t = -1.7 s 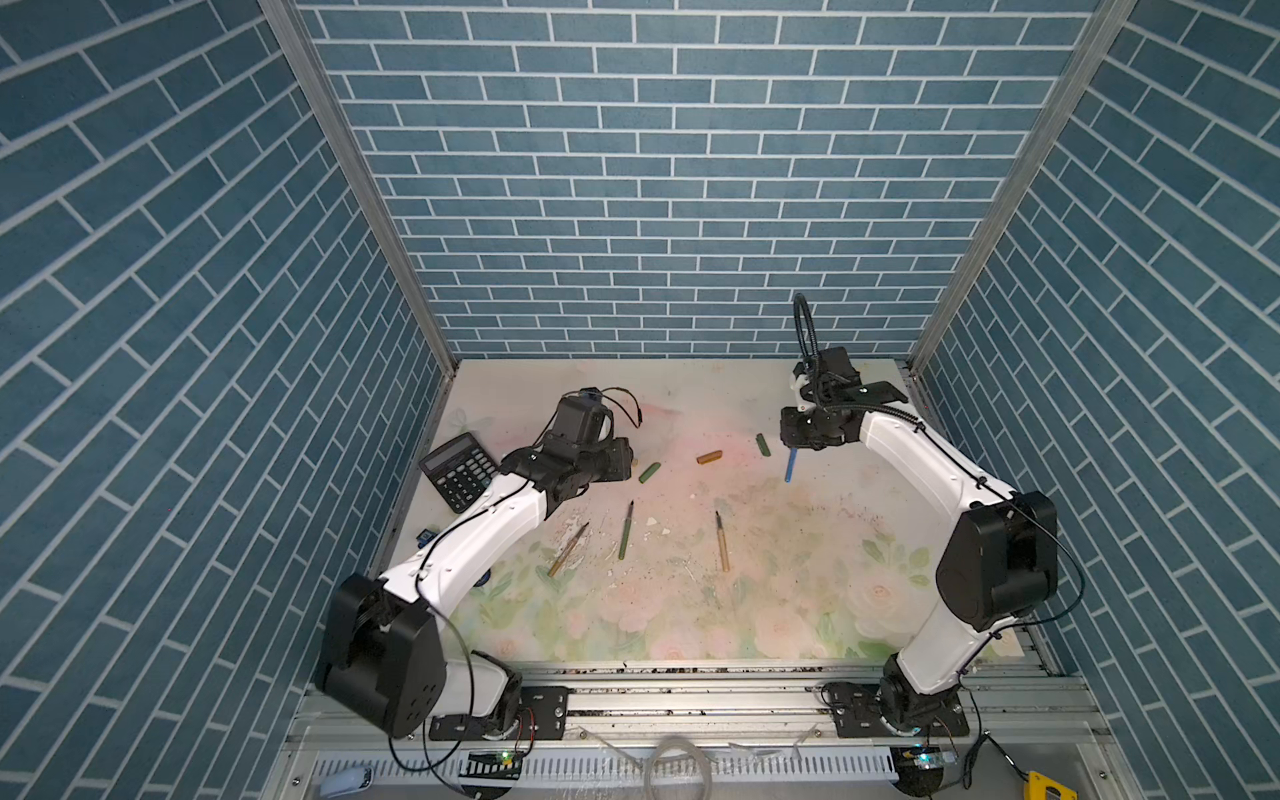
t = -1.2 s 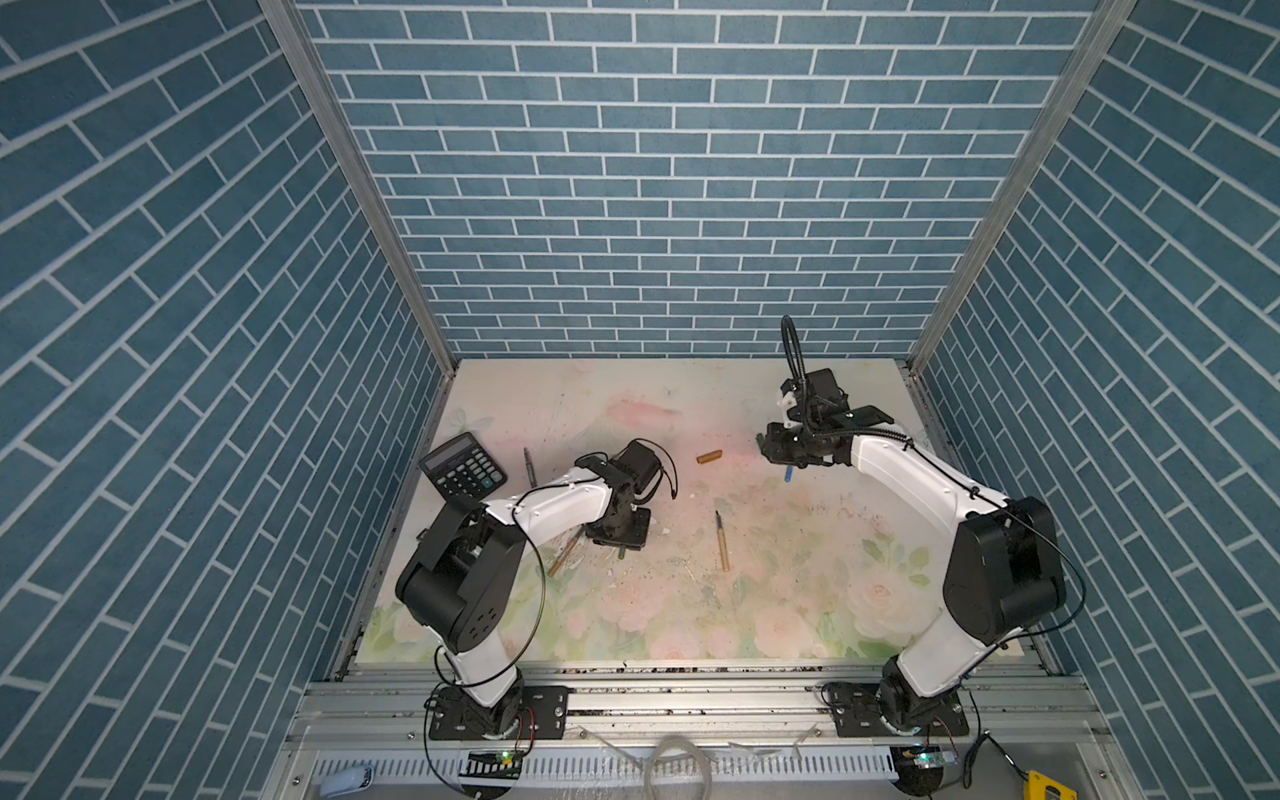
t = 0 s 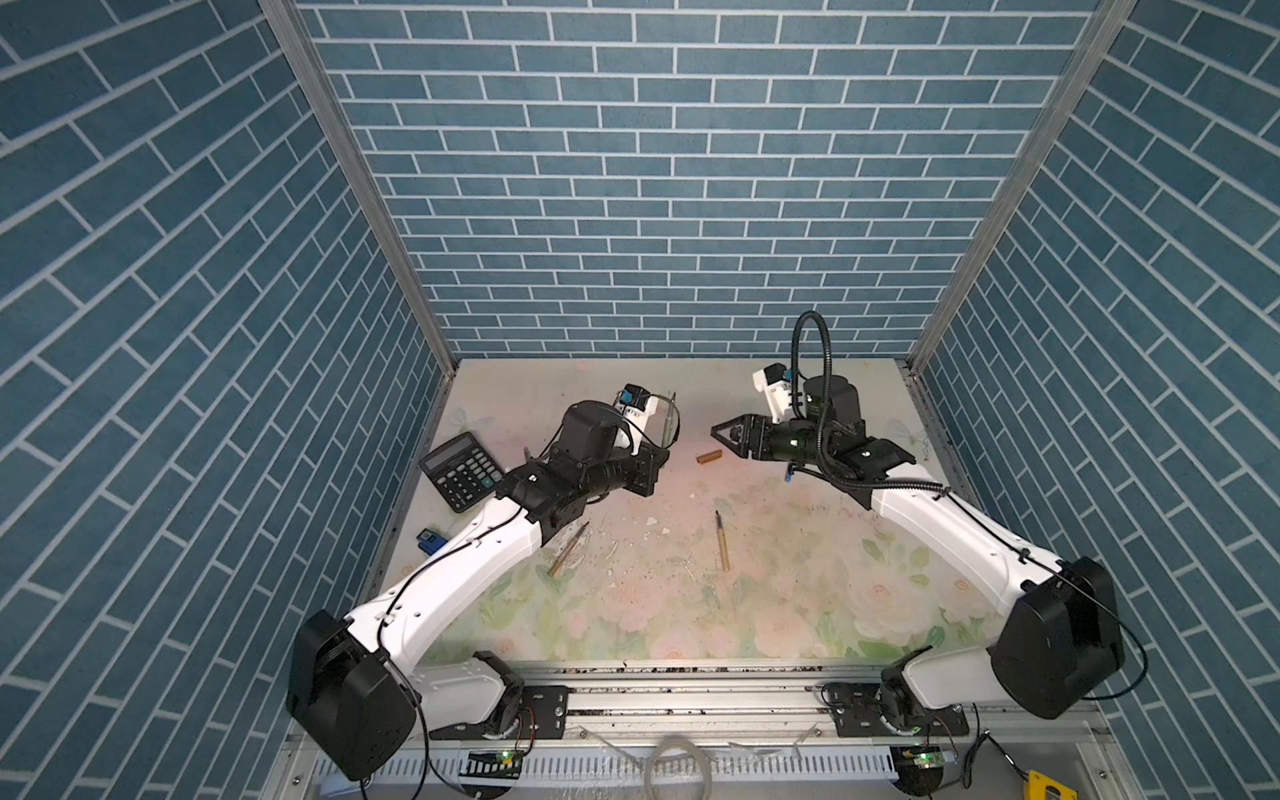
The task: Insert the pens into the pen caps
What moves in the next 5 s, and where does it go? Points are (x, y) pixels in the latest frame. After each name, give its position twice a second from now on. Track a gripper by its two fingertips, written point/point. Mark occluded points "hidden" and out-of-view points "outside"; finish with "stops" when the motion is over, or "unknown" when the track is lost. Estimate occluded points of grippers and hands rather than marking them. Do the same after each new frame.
light green pen: (666, 428) (675, 428) (684, 428) (679, 426) (630, 418) (574, 409) (574, 408) (578, 408) stops
robot's left gripper: (663, 454)/(668, 456) (685, 450)/(689, 452) (677, 444)/(693, 452) (682, 446)/(685, 448) (600, 427)/(606, 427) (575, 421)/(581, 421) (582, 422)/(587, 422) (584, 421)/(590, 422) stops
robot's right gripper: (713, 431)/(730, 433) (684, 420)/(695, 418) (676, 423)/(678, 422) (668, 422)/(675, 421) (682, 401)/(702, 404) (643, 452)/(669, 451) (639, 463)/(663, 460) (651, 475)/(668, 472) (649, 478)/(664, 475) (649, 459)/(659, 458) (653, 470)/(661, 468)

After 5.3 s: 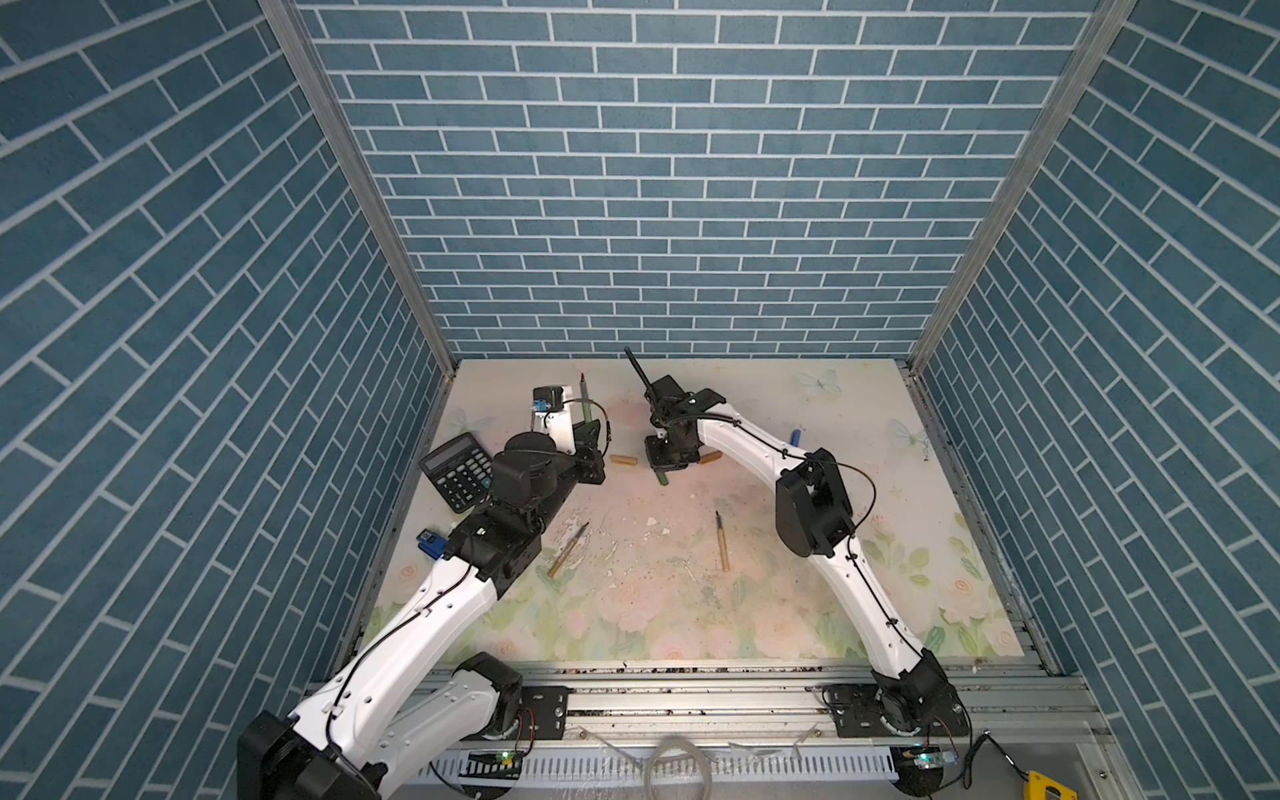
light green pen: (586, 408) (586, 408) (587, 409) (590, 410) (590, 410) (590, 410) (590, 410) (608, 413) (636, 423) (654, 429) (663, 432)
light green pen cap: (660, 474) (658, 478) (658, 478) (658, 478) (660, 478) (658, 476) (656, 470) (674, 437) (684, 403) (684, 382) (679, 373)
robot's left gripper: (593, 423)/(598, 423) (593, 423)/(598, 423) (595, 424)/(600, 424) (597, 425)/(602, 425) (597, 425)/(603, 425) (597, 425)/(603, 425) (596, 424)/(602, 425) (612, 425)/(617, 426) (645, 438)/(649, 439) (662, 449)/(667, 451) (670, 452)/(675, 454)
robot's right gripper: (654, 469)/(660, 468) (650, 474)/(659, 473) (651, 477)/(661, 475) (655, 476)/(664, 475) (655, 480)/(663, 478) (652, 479)/(658, 478) (654, 478)/(659, 477) (674, 445)/(679, 444) (681, 410)/(685, 409) (678, 388)/(683, 387) (672, 377)/(677, 376)

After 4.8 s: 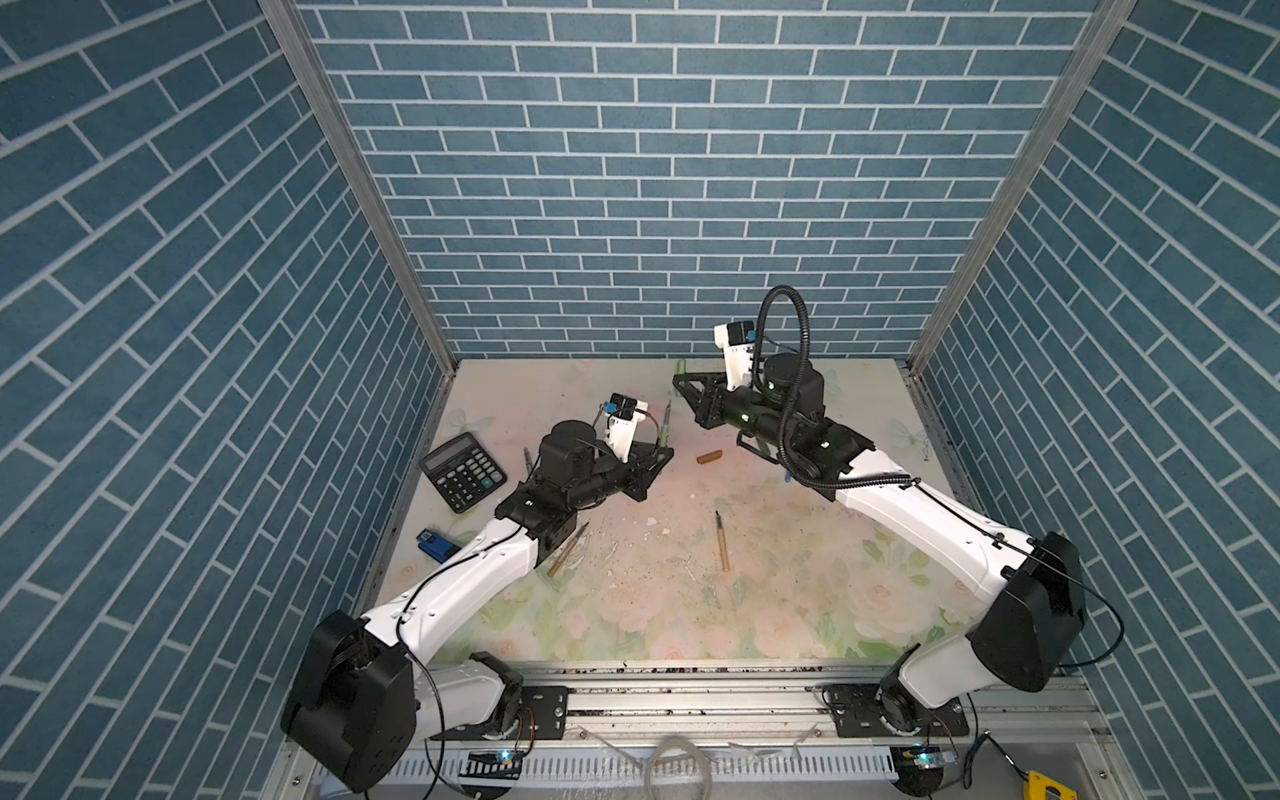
light green pen cap: (682, 374) (676, 372) (673, 375) (669, 381) (665, 385) (663, 391) (662, 397) stops
robot's right gripper: (675, 379)/(679, 378) (669, 379)/(674, 379) (667, 382)/(671, 381) (661, 388)/(665, 387) (658, 392)/(662, 392) (658, 395)/(662, 394) (658, 406)/(663, 405) (663, 419)/(677, 416) (668, 382)/(679, 377) (661, 397)/(670, 393) (661, 397)/(664, 396)

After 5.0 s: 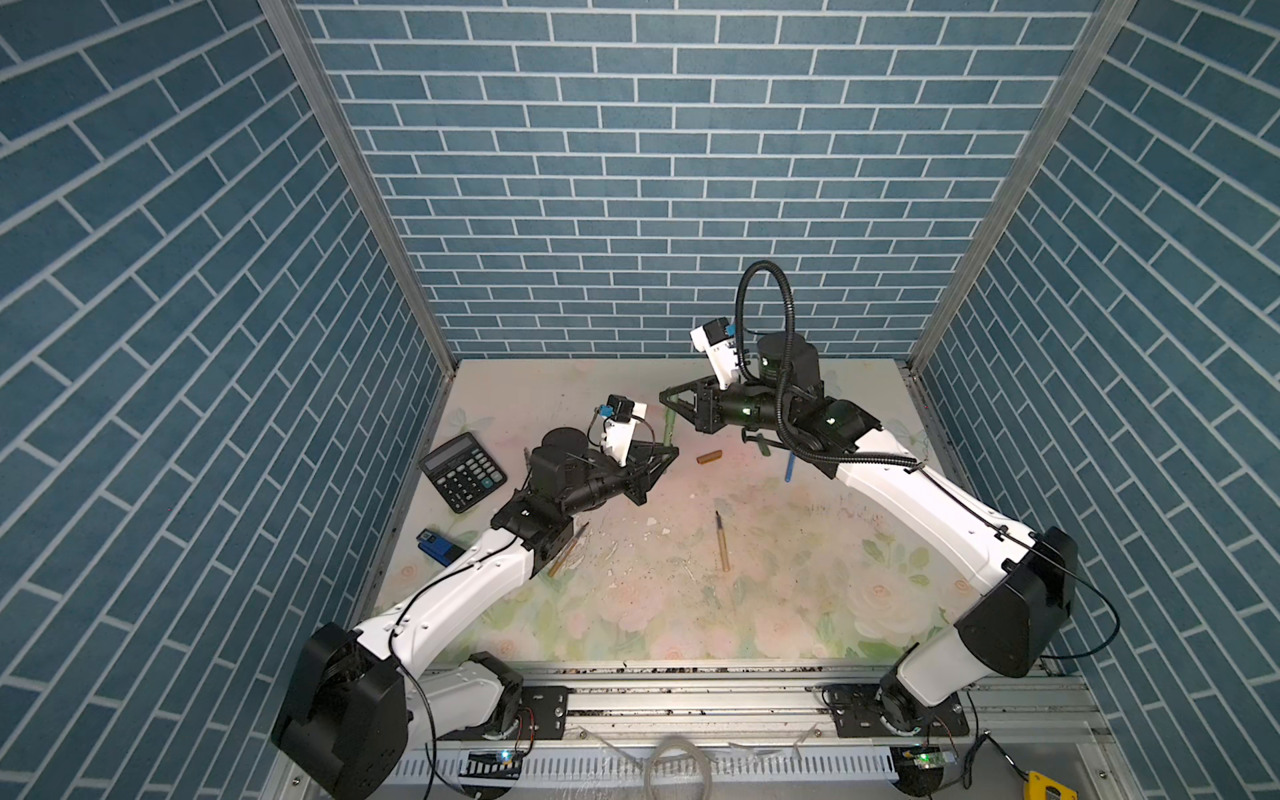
light green pen: (668, 428) (675, 417) (682, 408) (680, 402) (663, 393) (642, 382) (642, 383) (649, 372) (666, 342) (783, 418) (820, 456)
light green pen cap: (670, 400) (677, 389) (684, 380) (682, 373) (663, 363) (636, 352) (636, 353) (645, 340) (668, 306) hidden hidden
robot's left gripper: (674, 449)/(678, 451) (679, 438)/(683, 440) (687, 424)/(690, 426) (687, 418)/(691, 420) (652, 400)/(656, 402) (653, 398)/(656, 400) (653, 401)/(657, 402) (650, 400)/(661, 404) (647, 403)/(675, 414) (605, 406)/(642, 404) (600, 410)/(638, 407)
robot's right gripper: (661, 397)/(665, 395) (667, 388)/(670, 387) (677, 379)/(681, 378) (679, 375)/(683, 374) (658, 417)/(674, 411) (648, 379)/(662, 373) (636, 391)/(643, 388) (636, 388)/(639, 386) (664, 341)/(669, 340) (801, 413)/(806, 414) (812, 454)/(816, 456)

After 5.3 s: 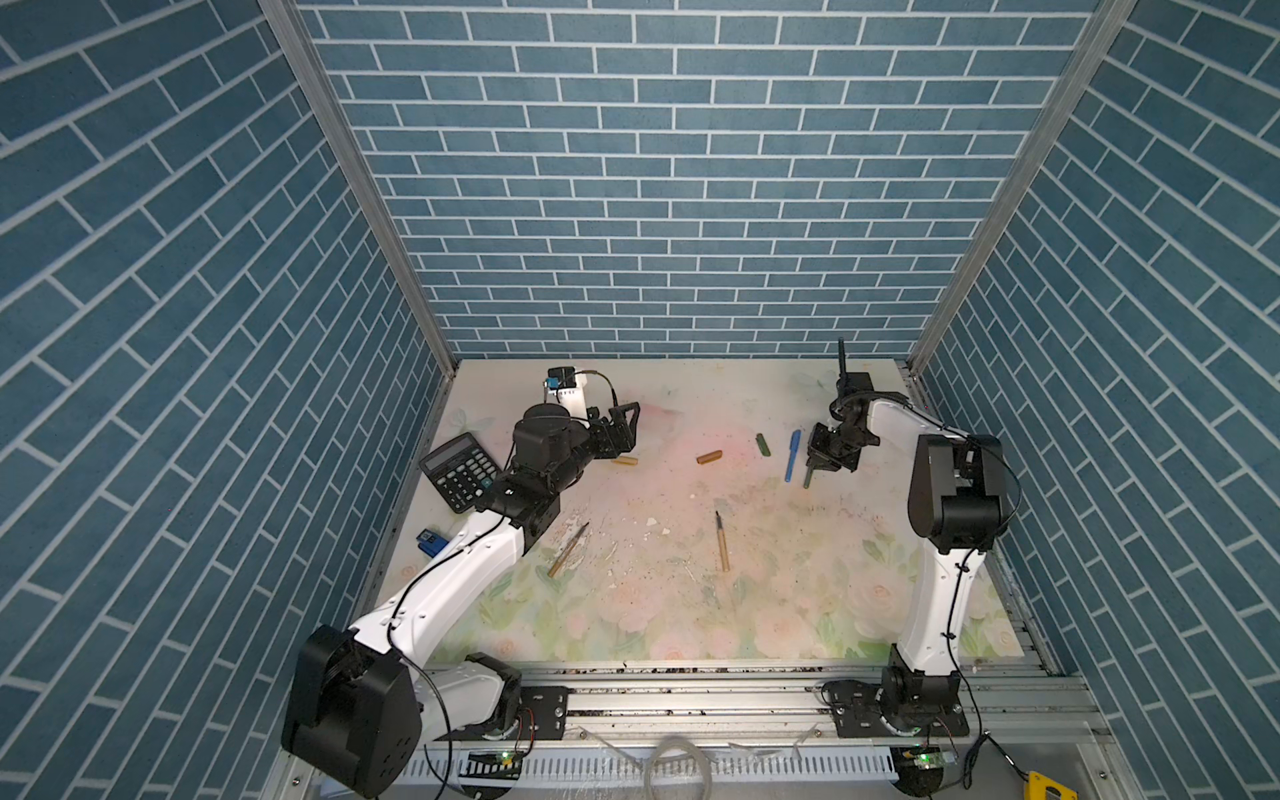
dark green pen: hidden hidden hidden hidden (532, 472) (532, 472) (536, 470) (545, 466) hidden (691, 434) (698, 436)
robot's left gripper: (600, 410)/(638, 407) (601, 410)/(639, 407) (599, 409)/(637, 407) (592, 408)/(631, 405) (514, 439)/(537, 430) (521, 479)/(541, 475) (529, 483)/(538, 481) (537, 479)/(541, 478) (610, 440)/(615, 440) (690, 452)/(694, 453) (698, 452)/(701, 454)
robot's right gripper: (808, 463)/(813, 466) (804, 460)/(815, 465) (802, 457)/(819, 466) (807, 446)/(822, 454) (789, 440)/(801, 445) (779, 452)/(791, 455) (776, 451)/(788, 454) (774, 445)/(786, 448) (781, 453)/(793, 456) (751, 433)/(766, 433) (701, 429)/(714, 427)

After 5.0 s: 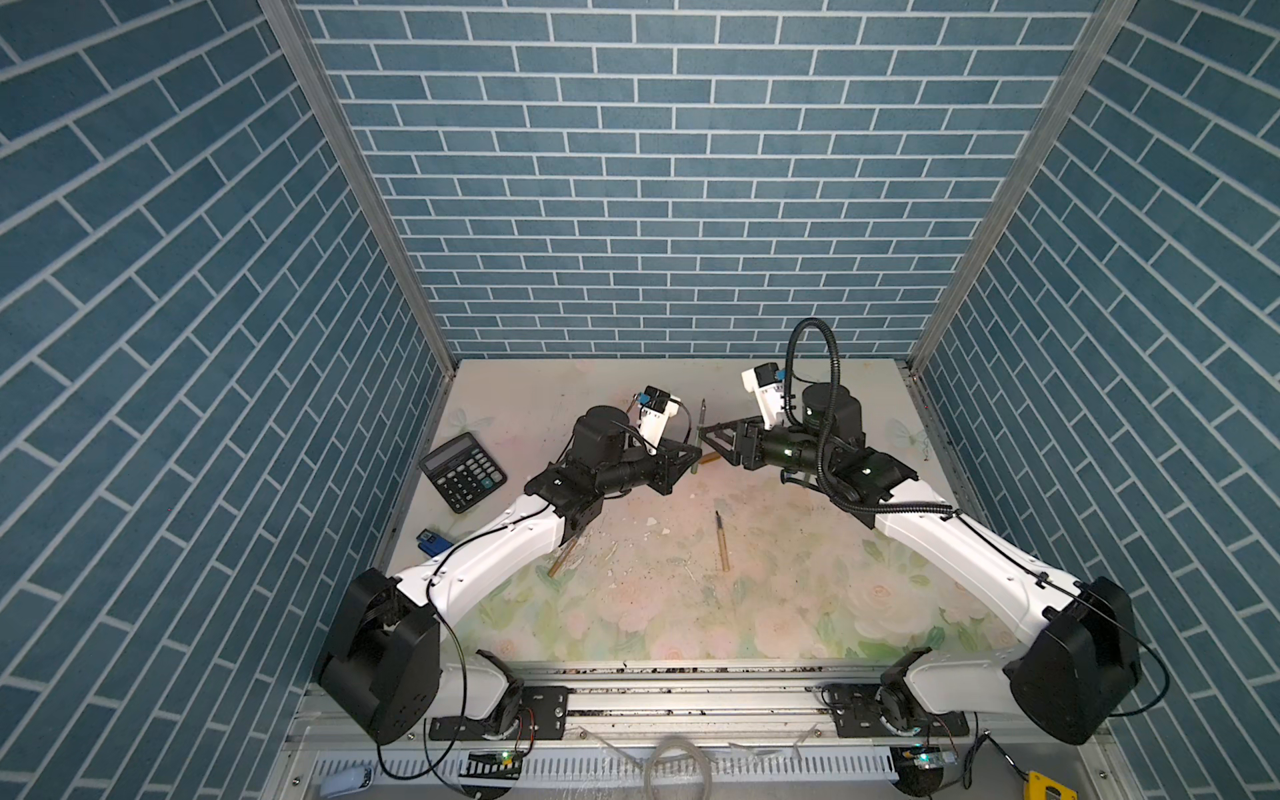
dark green pen: (698, 436) (700, 436) (701, 434) (690, 431) (662, 421) (665, 422) (669, 422) (672, 424) (674, 426) (678, 428) (686, 433)
robot's left gripper: (697, 452)/(701, 453) (698, 452)/(702, 454) (695, 452)/(706, 459) (698, 454)/(702, 456) (664, 436)/(669, 438) (668, 438)/(673, 439) (672, 441)/(677, 442) (674, 443)/(679, 444) (676, 445)/(681, 447) (680, 448)/(685, 449) (692, 455)/(696, 456)
robot's right gripper: (702, 431)/(715, 428) (694, 426)/(698, 425) (694, 425)/(697, 425) (690, 428)/(694, 428) (746, 409)/(766, 411) (751, 433)/(775, 437) (742, 433)/(765, 437) (725, 441)/(746, 445) (734, 465)/(753, 469) (755, 441)/(762, 443) (756, 455)/(767, 457)

